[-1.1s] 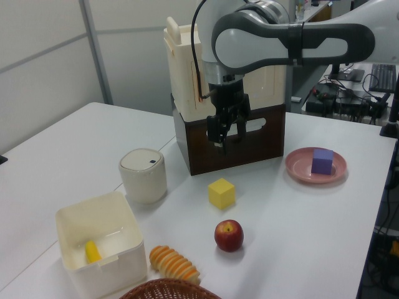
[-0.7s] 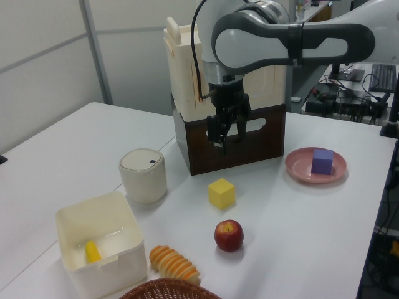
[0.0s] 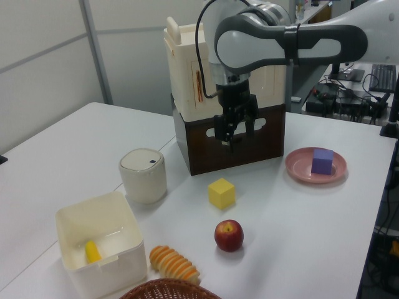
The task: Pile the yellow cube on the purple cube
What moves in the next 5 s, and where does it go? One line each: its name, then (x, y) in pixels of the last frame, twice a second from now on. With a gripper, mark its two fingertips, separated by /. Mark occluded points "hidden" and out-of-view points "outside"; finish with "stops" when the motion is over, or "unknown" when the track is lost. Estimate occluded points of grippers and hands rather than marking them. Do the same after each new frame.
yellow cube: (221, 193) (221, 193) (221, 193) (221, 193) (221, 193) (221, 193) (223, 191) (244, 176) (289, 145) (321, 140) (323, 142)
gripper: (249, 137)/(230, 152) (249, 145)/(230, 161) (250, 144)/(231, 160) (238, 145)/(219, 160) (224, 170)/(206, 185) (230, 177)/(212, 191) (229, 189)/(218, 199) (242, 171)/(232, 180) (296, 142)/(290, 150) (323, 137)/(320, 144) (325, 136)/(322, 145)

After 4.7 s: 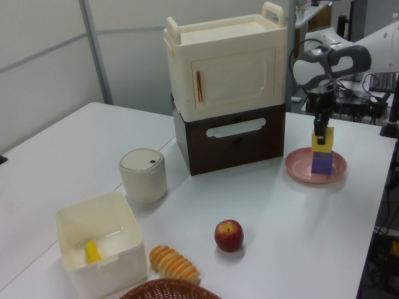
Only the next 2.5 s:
gripper: (325, 137)/(322, 144) (326, 133)/(322, 145) (320, 119)/(316, 131) (282, 120)/(272, 134) (253, 120)/(237, 134) (246, 122)/(230, 138)

